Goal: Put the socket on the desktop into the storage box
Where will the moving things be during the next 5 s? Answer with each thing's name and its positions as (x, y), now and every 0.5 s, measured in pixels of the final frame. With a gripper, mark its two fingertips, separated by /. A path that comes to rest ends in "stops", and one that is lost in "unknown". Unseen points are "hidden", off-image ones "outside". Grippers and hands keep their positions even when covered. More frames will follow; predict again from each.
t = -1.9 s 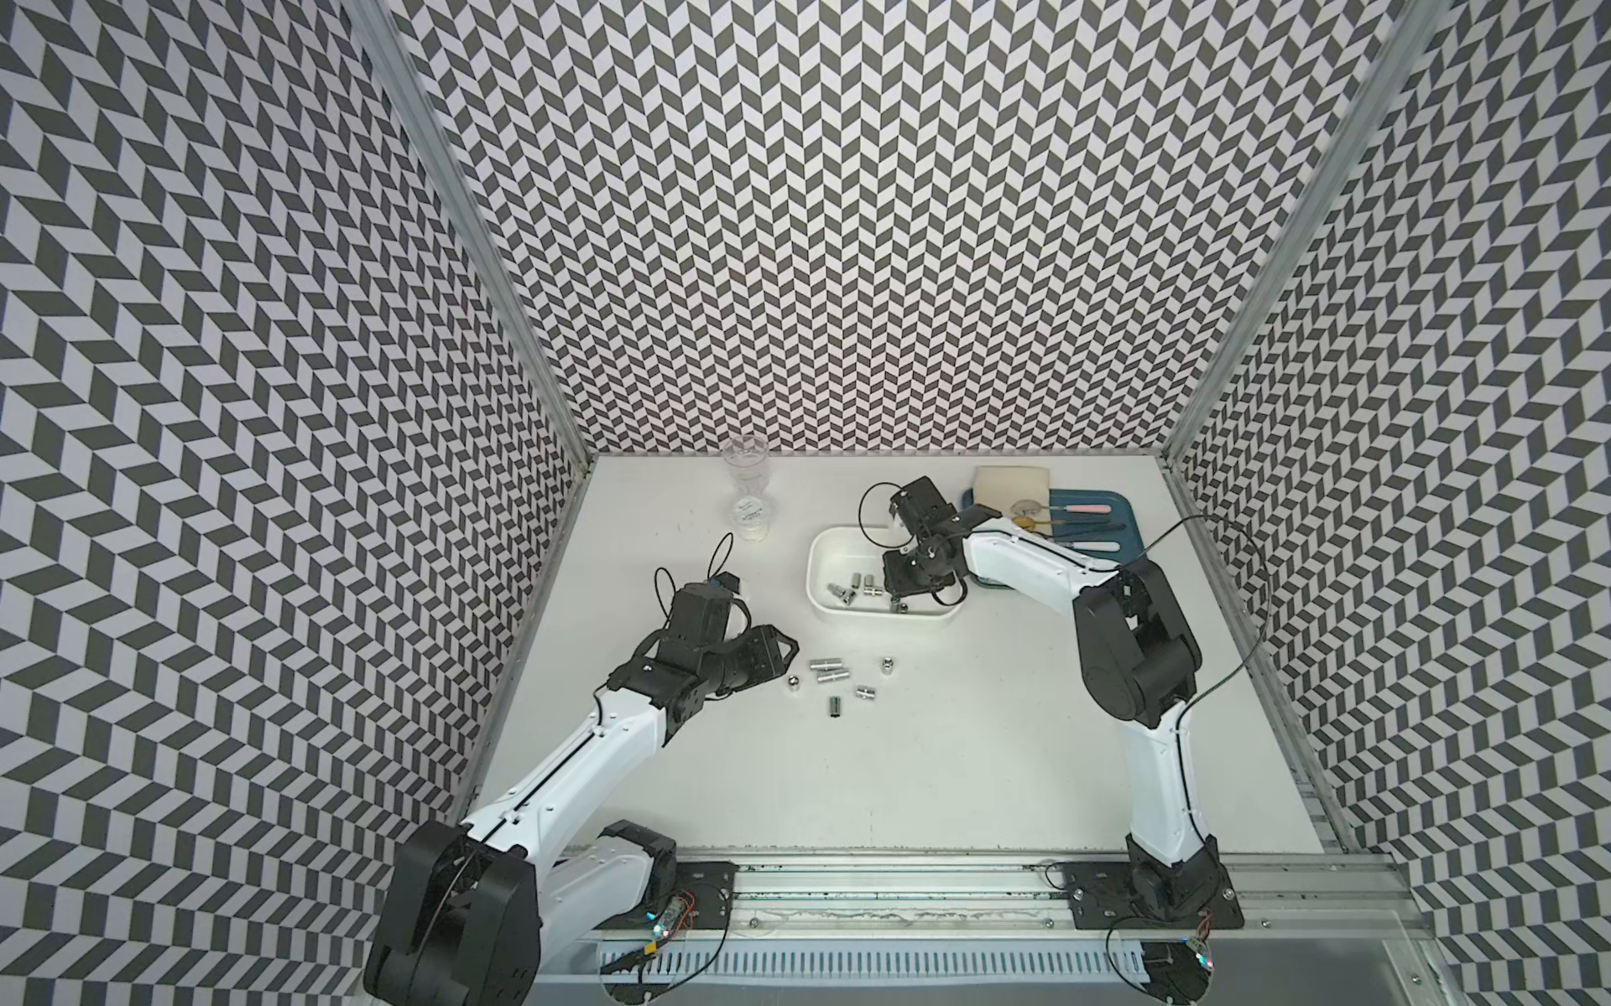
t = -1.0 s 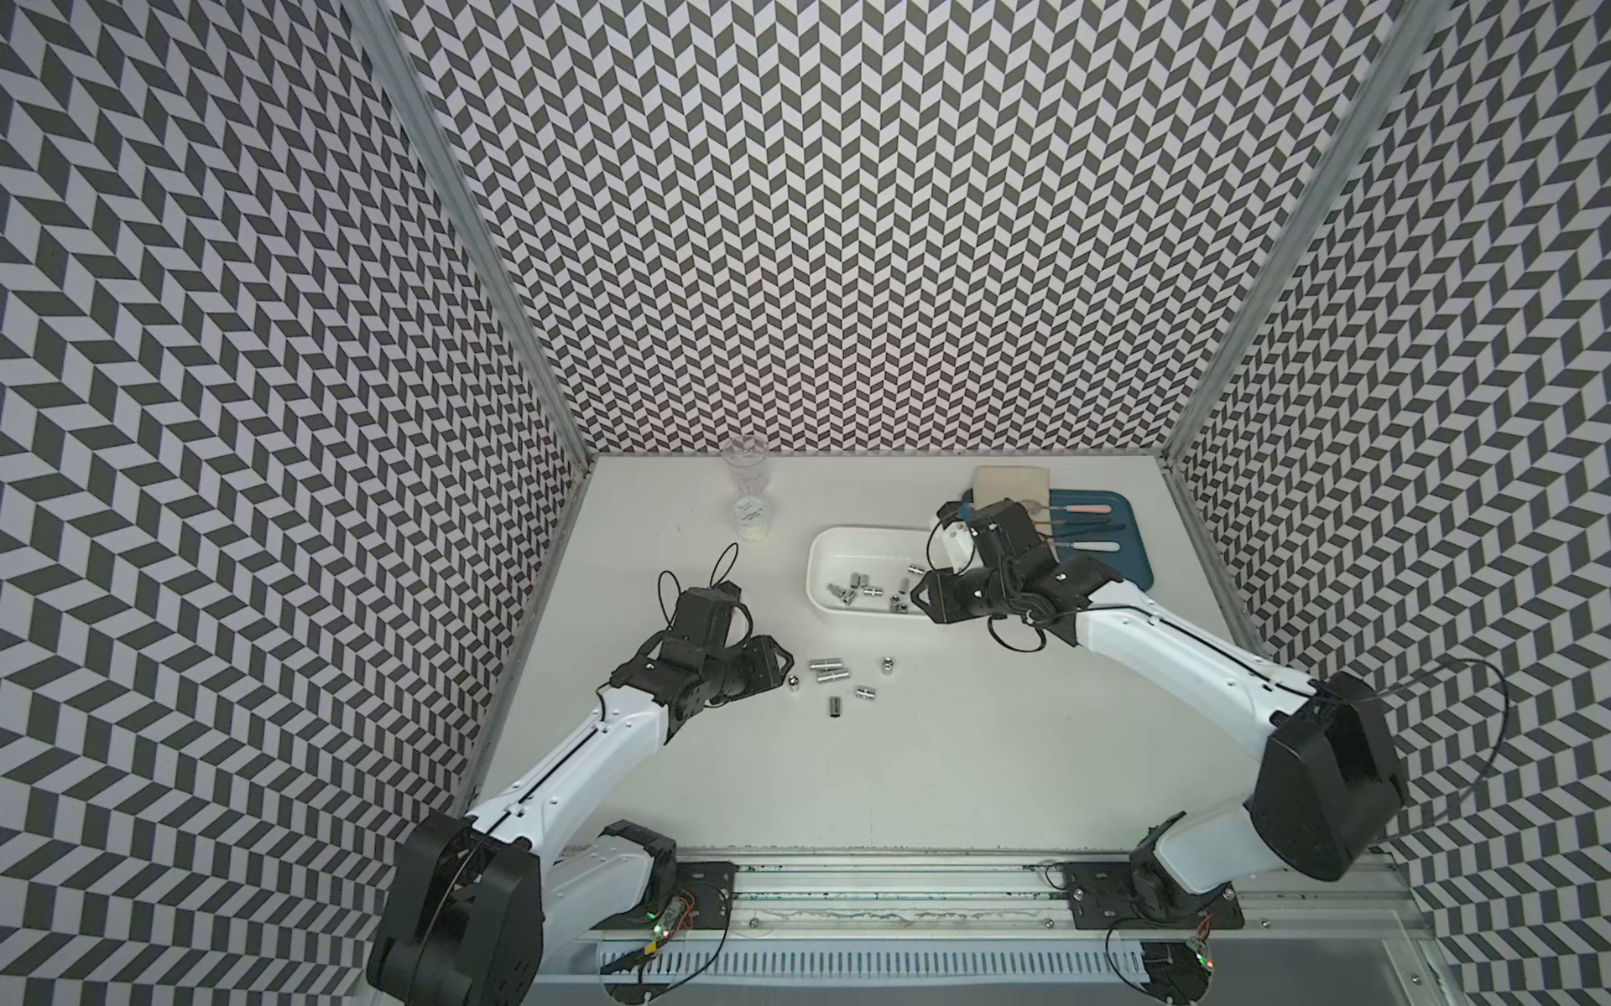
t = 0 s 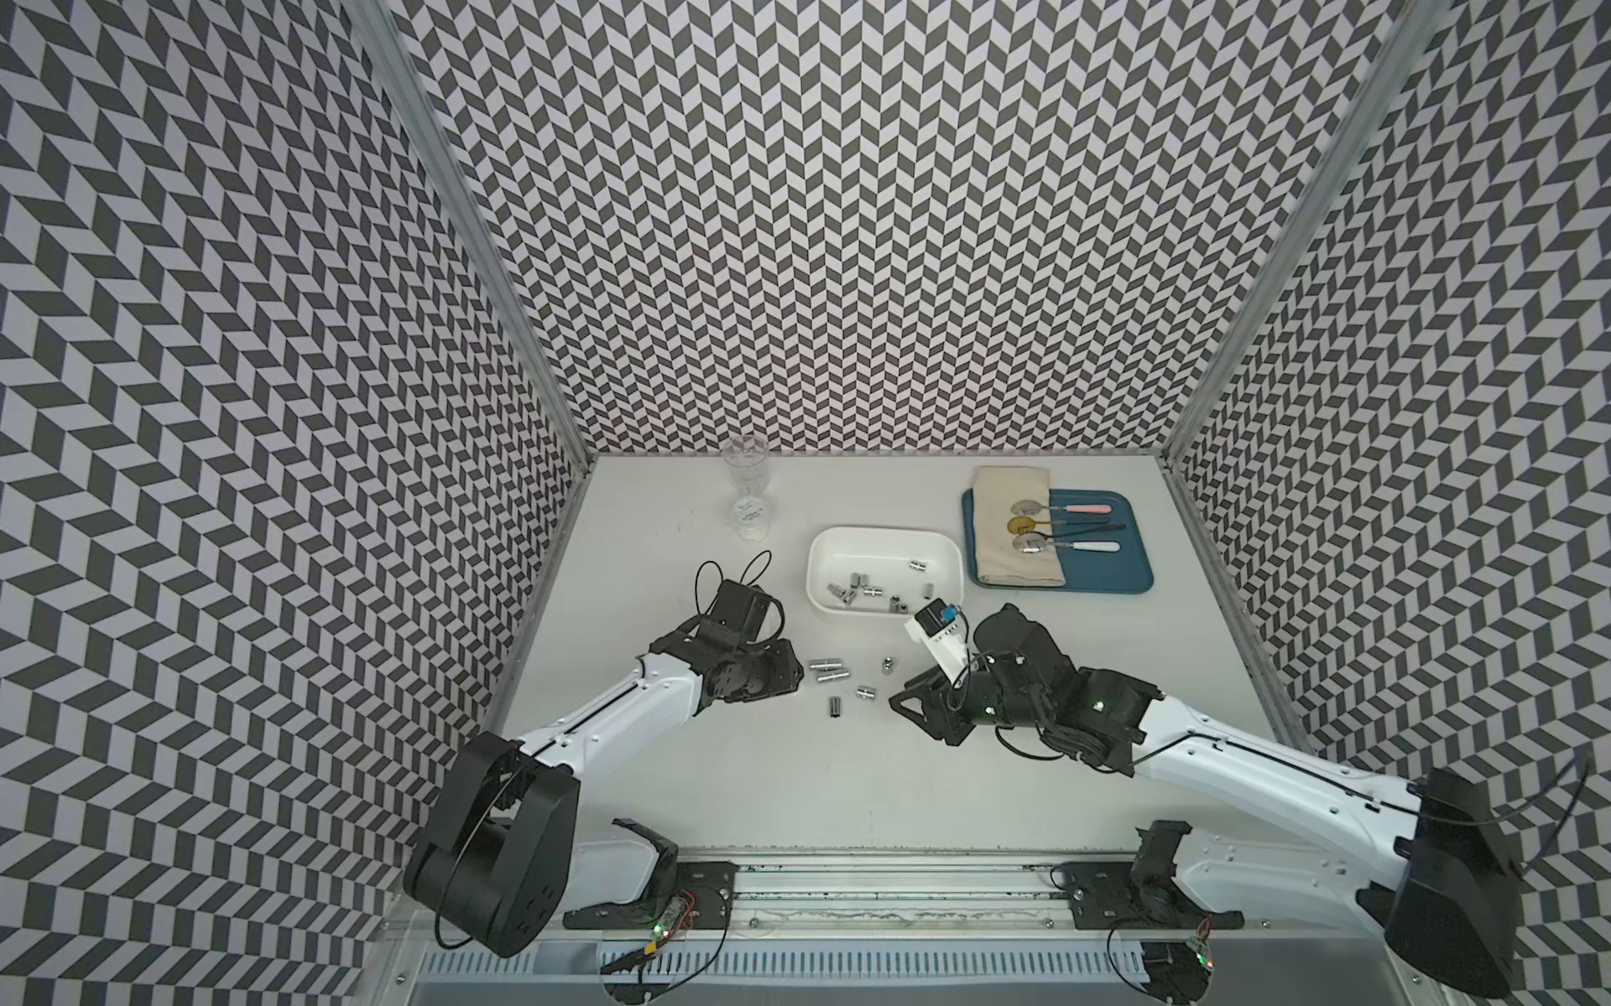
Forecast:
robot's left gripper: (781, 679)/(803, 674) (786, 678)/(807, 674) (787, 681)/(806, 679) (788, 683)/(804, 683) (791, 680)/(801, 680) (806, 639)/(817, 638) (838, 581)/(848, 581) (847, 567)/(857, 567) (841, 578)/(854, 578) (841, 570)/(858, 570) (829, 572)/(847, 571)

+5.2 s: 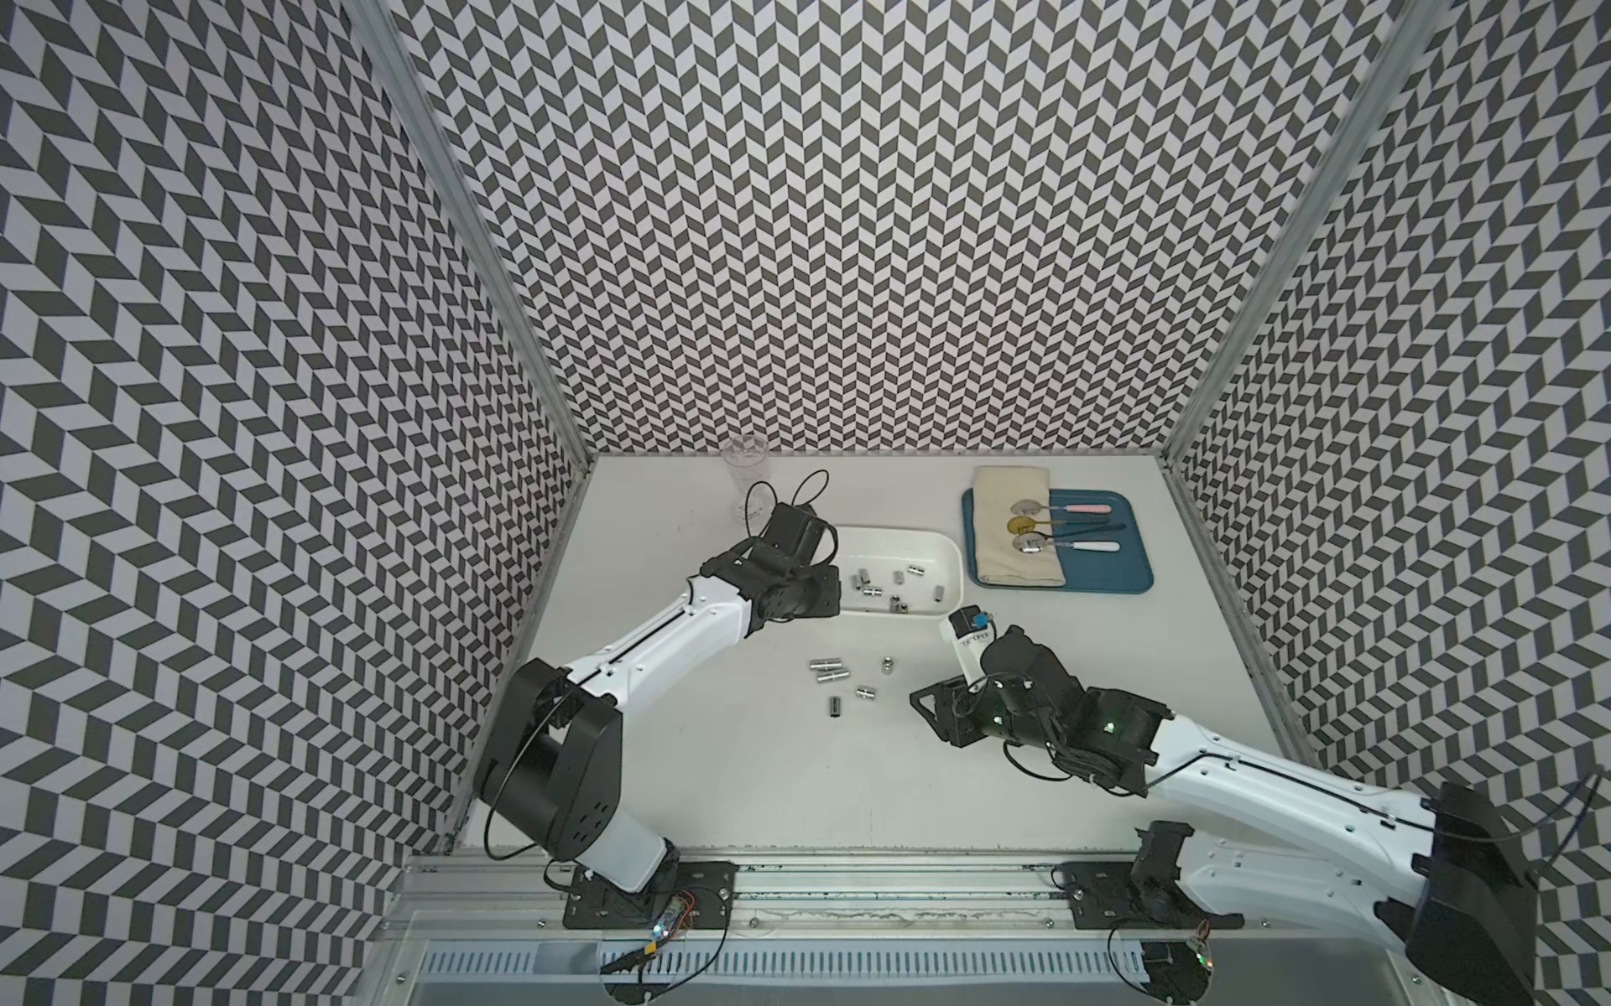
robot's left gripper: (816, 593)/(835, 592) (779, 637)/(798, 635) (771, 679)/(788, 674) stops
robot's right gripper: (912, 697)/(936, 690) (905, 680)/(931, 674) (893, 671)/(919, 665) (881, 664)/(907, 658) (876, 665)/(900, 658) (879, 666)/(899, 660) (882, 663)/(892, 660) (882, 644)/(893, 641) (896, 576)/(907, 575) (900, 570)/(911, 570) (889, 576)/(899, 575)

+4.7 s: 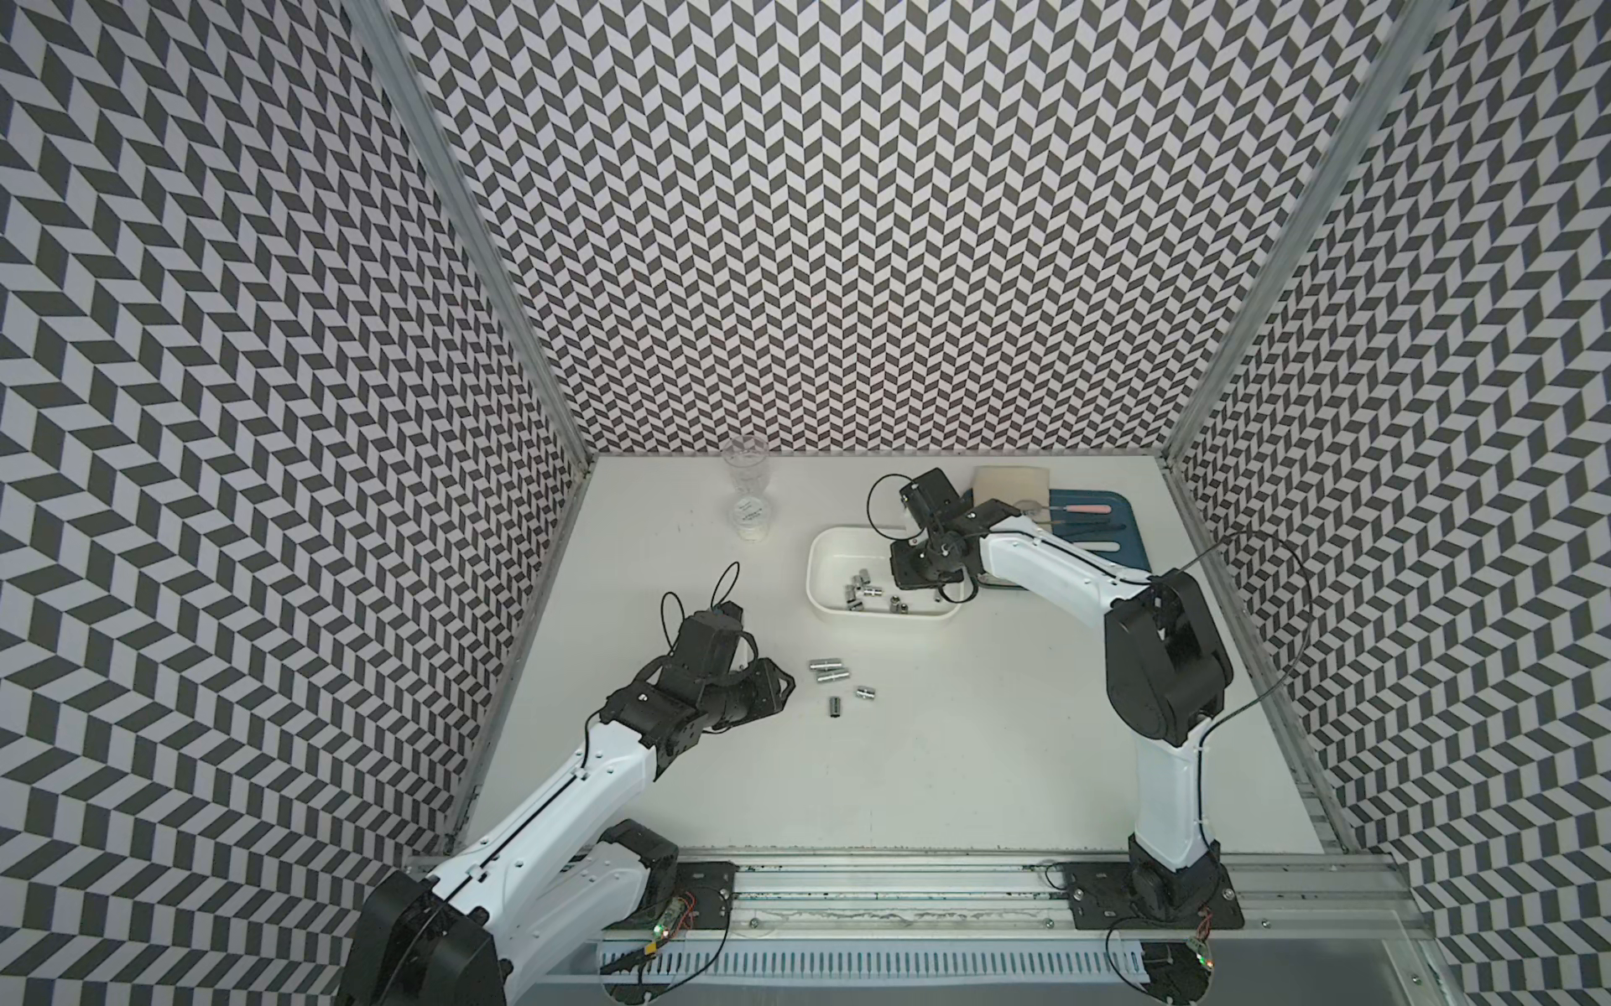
robot's left gripper: (777, 689)/(794, 684) (777, 689)/(794, 683) (777, 690)/(794, 684) (778, 686)/(795, 681) (779, 677)/(796, 671) (783, 673)/(800, 667) (790, 672)/(807, 667) (817, 687)/(834, 683) (828, 696)/(847, 694) (833, 706)/(851, 706) (839, 710)/(850, 711)
robot's right gripper: (897, 576)/(907, 575) (885, 578)/(895, 577) (880, 577)/(898, 576) (886, 565)/(906, 564) (894, 582)/(914, 581) (908, 610)/(927, 608) (923, 650)/(942, 646) (935, 670)/(954, 667) (930, 699)/(948, 694) stops

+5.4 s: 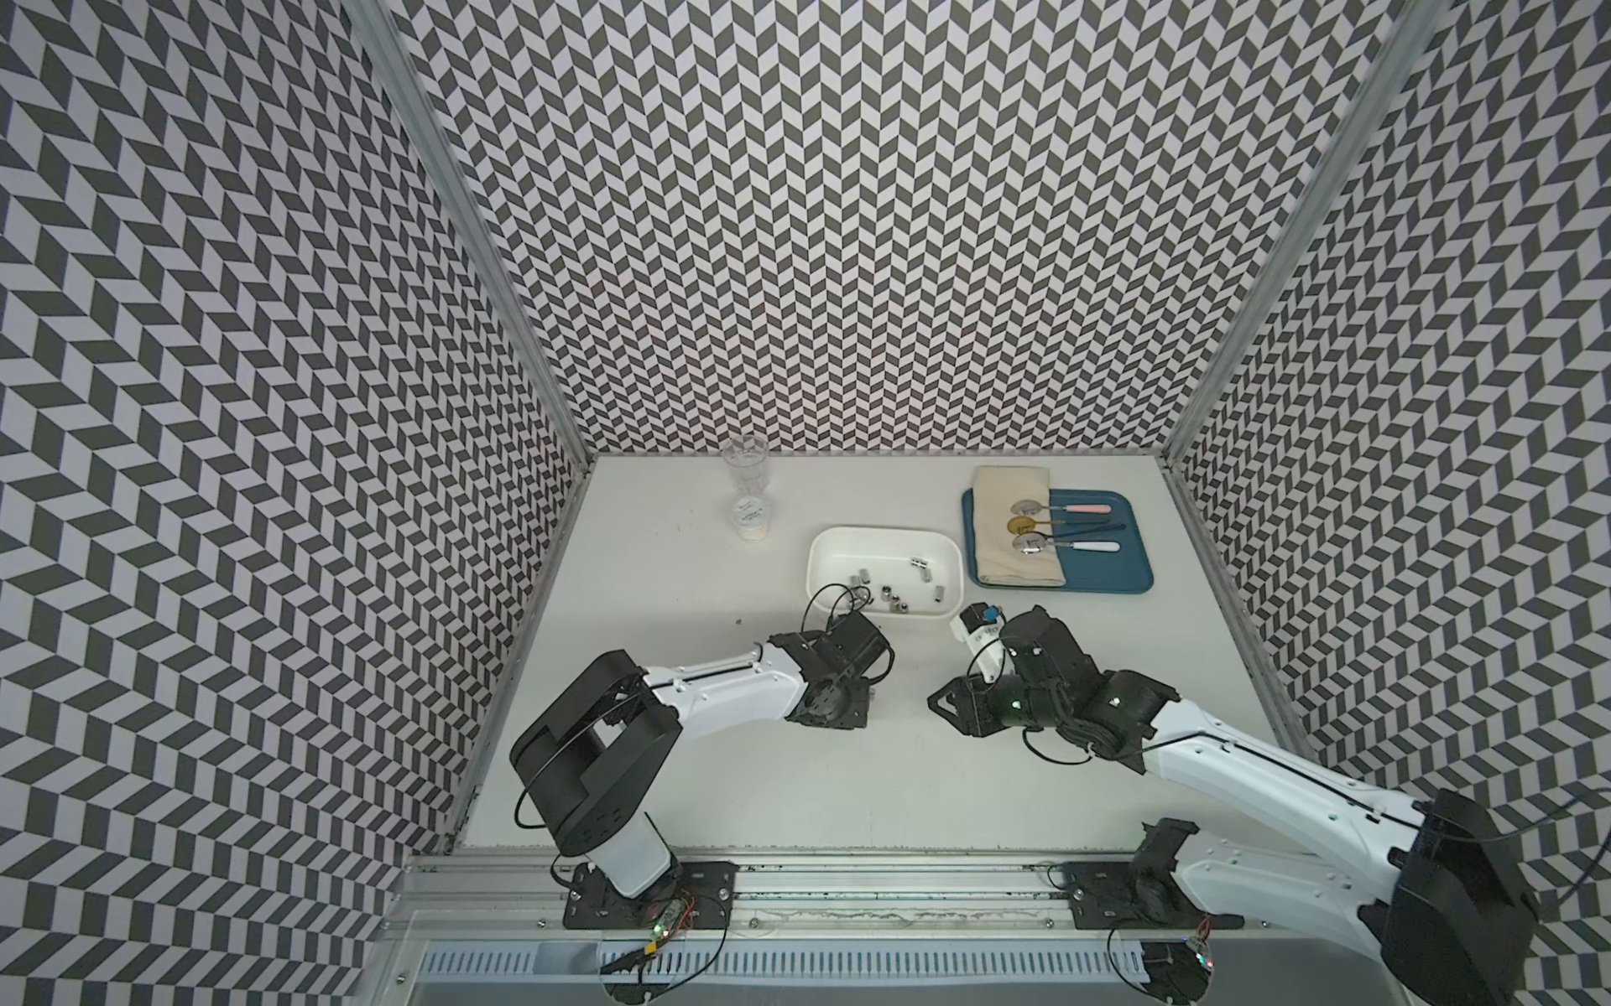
robot's left gripper: (836, 709)/(847, 710) (841, 653)/(853, 653) (847, 591)/(858, 590) (851, 577)/(861, 576) (845, 580)/(856, 580) (839, 581)/(859, 580) (840, 562)/(861, 561) (828, 577)/(850, 575) (806, 606)/(830, 602) (764, 661)/(788, 653) (766, 680)/(788, 670)
robot's right gripper: (928, 704)/(946, 699) (930, 699)/(948, 694) (930, 679)/(948, 675) (928, 673)/(946, 670) (929, 672)/(947, 669) (930, 671)/(948, 668) (930, 672)/(948, 669) (930, 671)/(948, 668) (919, 670)/(941, 665) (887, 661)/(909, 650) (862, 675)/(882, 660)

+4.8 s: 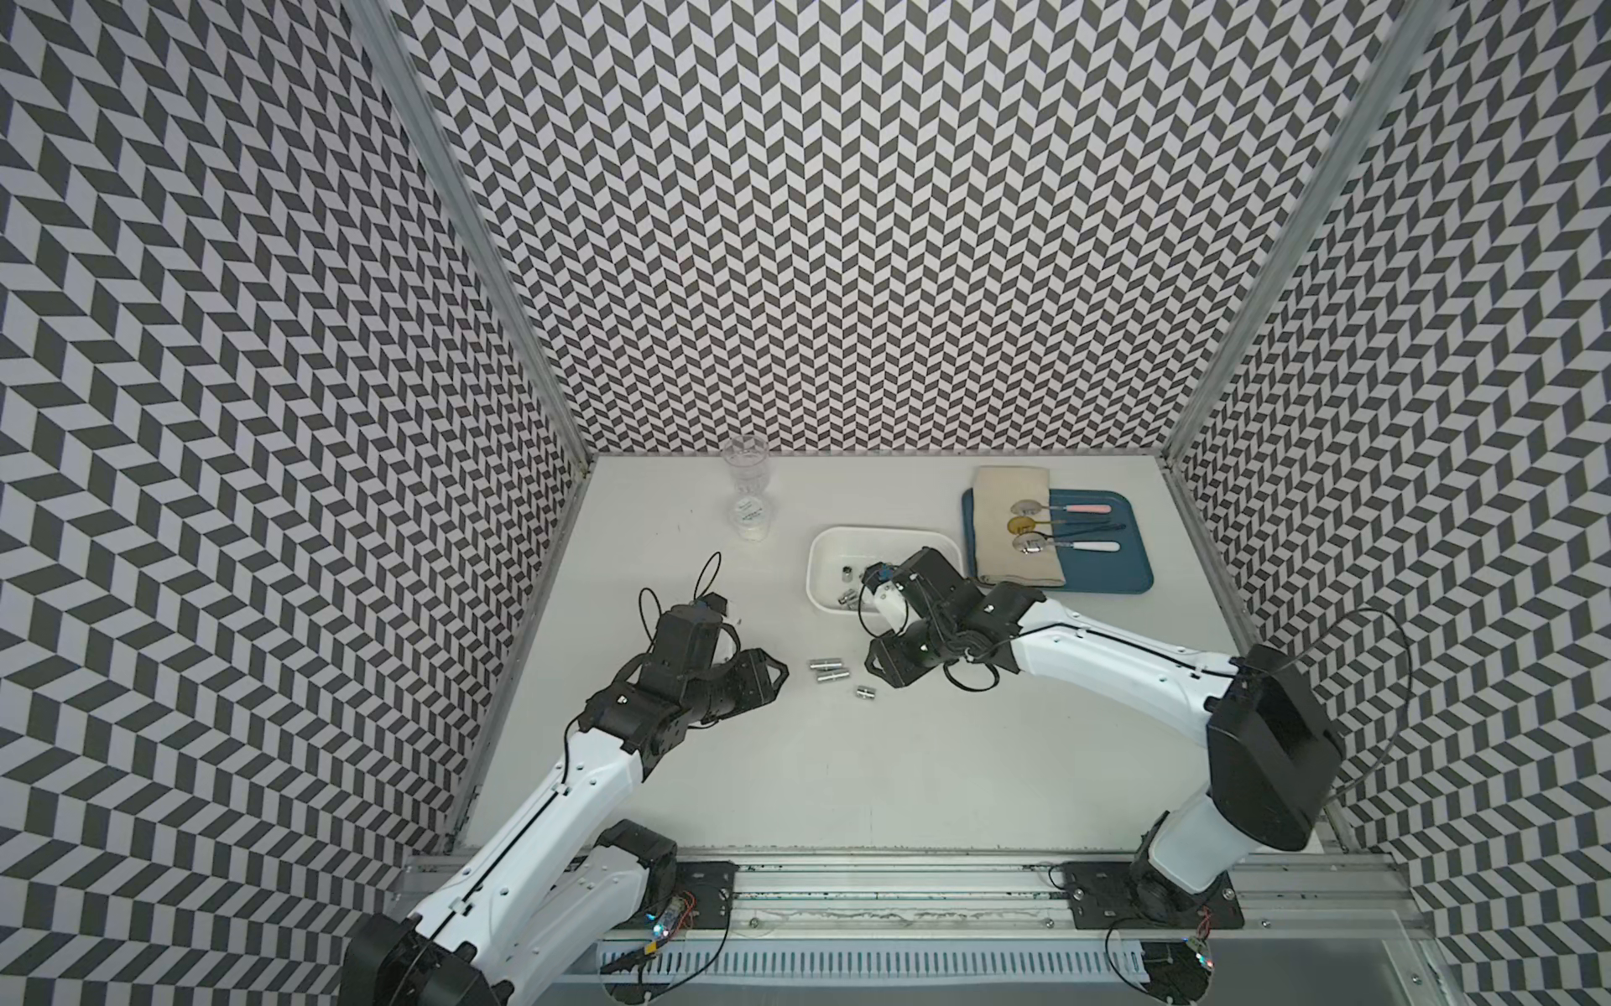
medium silver socket: (863, 692) (863, 692) hidden hidden hidden hidden hidden hidden hidden (899, 596) (899, 596)
robot's right gripper: (867, 667)/(888, 654) (861, 681)/(880, 667) (854, 698)/(872, 683) (858, 704)/(869, 693) (856, 697)/(866, 688) (857, 613)/(868, 607) (879, 554)/(891, 551) (886, 554)/(898, 552) (889, 565)/(903, 563) (889, 568)/(908, 565) (899, 562)/(921, 560)

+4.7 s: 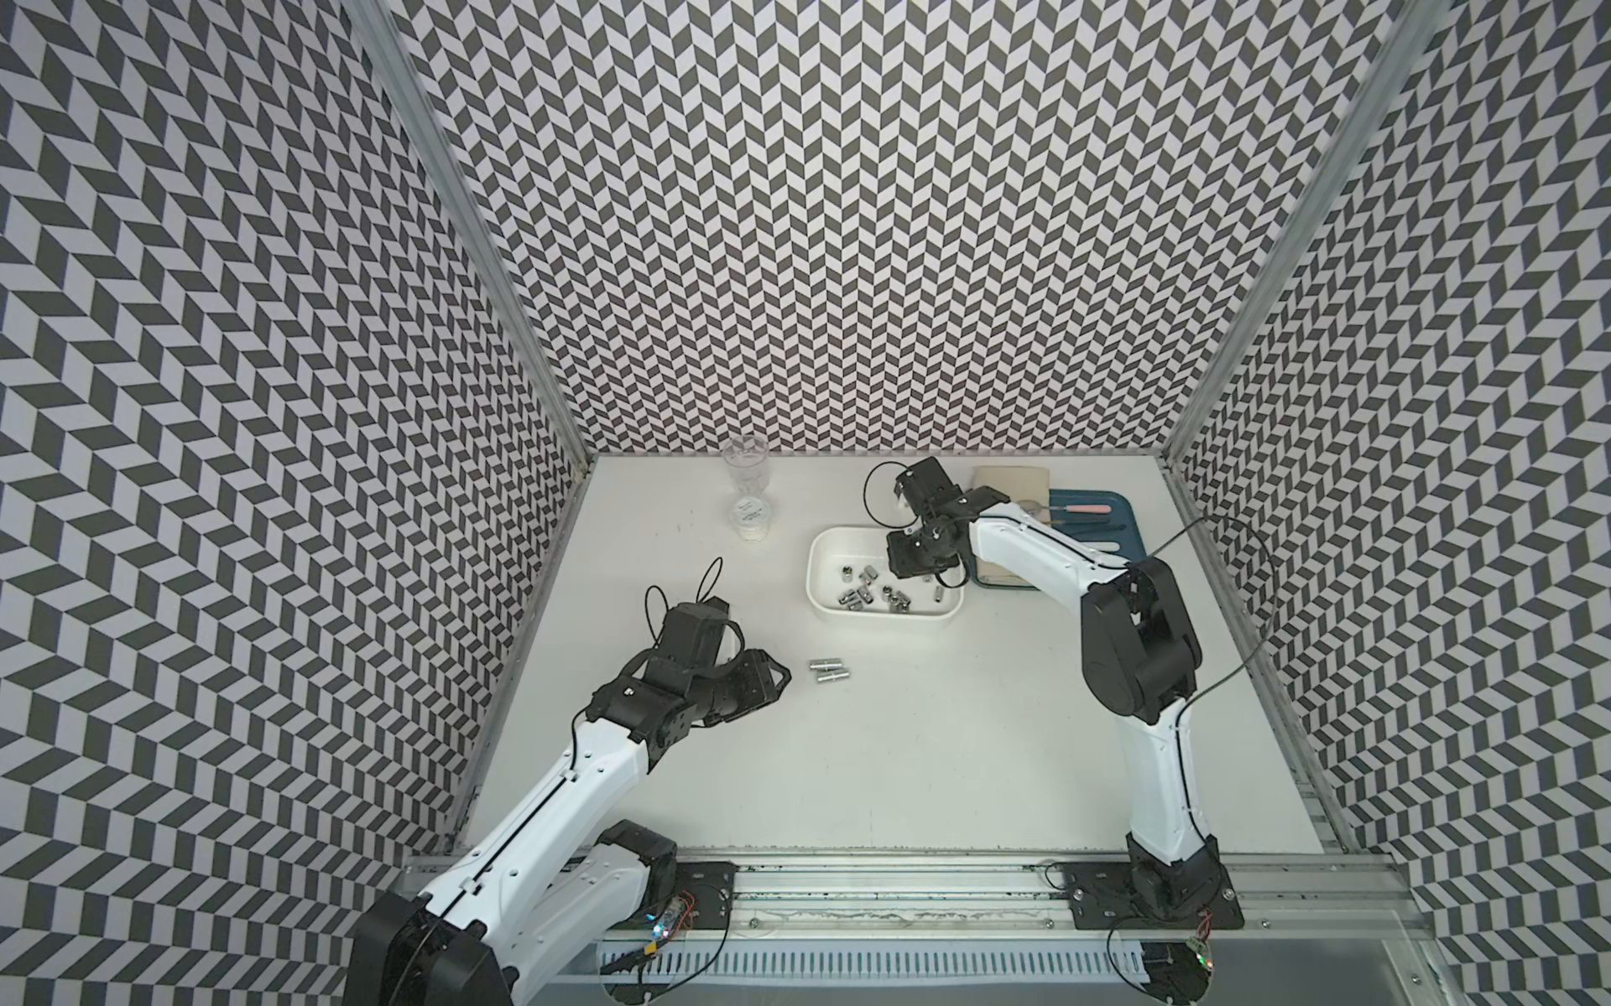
robot's left gripper: (767, 686)/(790, 676) (777, 688)/(807, 676) (798, 680)/(833, 670) (812, 673)/(856, 663) (810, 676)/(858, 667) (809, 682)/(853, 675) (816, 680)/(848, 675) (822, 680)/(852, 676) (847, 626)/(879, 621) (871, 579)/(900, 575) (884, 572)/(913, 570)
robot's right gripper: (892, 564)/(911, 562) (903, 570)/(926, 567) (932, 611)/(955, 608) (952, 663)/(975, 659) (953, 666)/(975, 662) (955, 666)/(977, 662) (956, 665)/(978, 661) (956, 665)/(978, 661) (962, 675)/(984, 671) (963, 689)/(985, 686) (963, 696)/(984, 693)

